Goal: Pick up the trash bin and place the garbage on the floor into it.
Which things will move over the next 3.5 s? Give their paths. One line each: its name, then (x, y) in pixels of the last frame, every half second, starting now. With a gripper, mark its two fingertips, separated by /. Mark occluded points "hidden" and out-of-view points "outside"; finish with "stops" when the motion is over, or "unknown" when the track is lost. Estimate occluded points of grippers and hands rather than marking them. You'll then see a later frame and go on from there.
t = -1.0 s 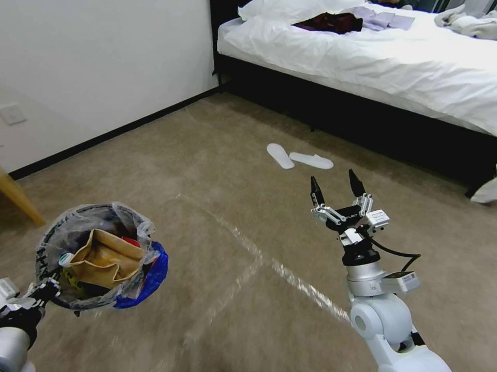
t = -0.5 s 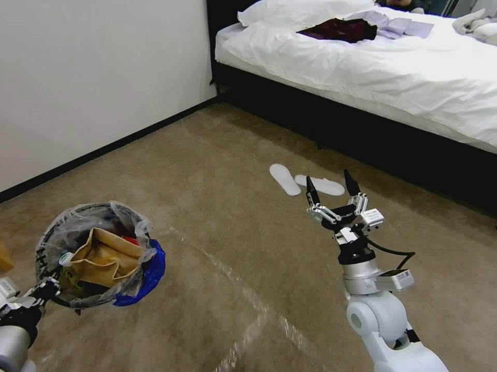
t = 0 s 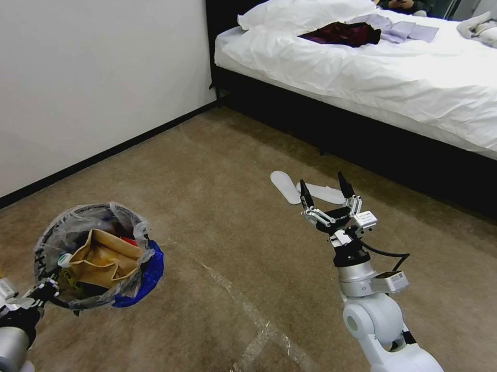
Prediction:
robot's left gripper: (56, 271)/(57, 270) (57, 270)/(58, 270) (56, 271)/(57, 271) (57, 270)/(57, 270) (56, 270)/(57, 270) (57, 270)/(57, 270) (58, 272)/(58, 272) (69, 267)/(69, 267)
robot's right gripper: (341, 175)/(304, 182) (340, 177)/(303, 184) (338, 177)/(301, 185) (338, 178)/(301, 186) (335, 179)/(298, 187) (330, 182)/(293, 190) (333, 185)/(296, 191) (367, 183)/(326, 187)

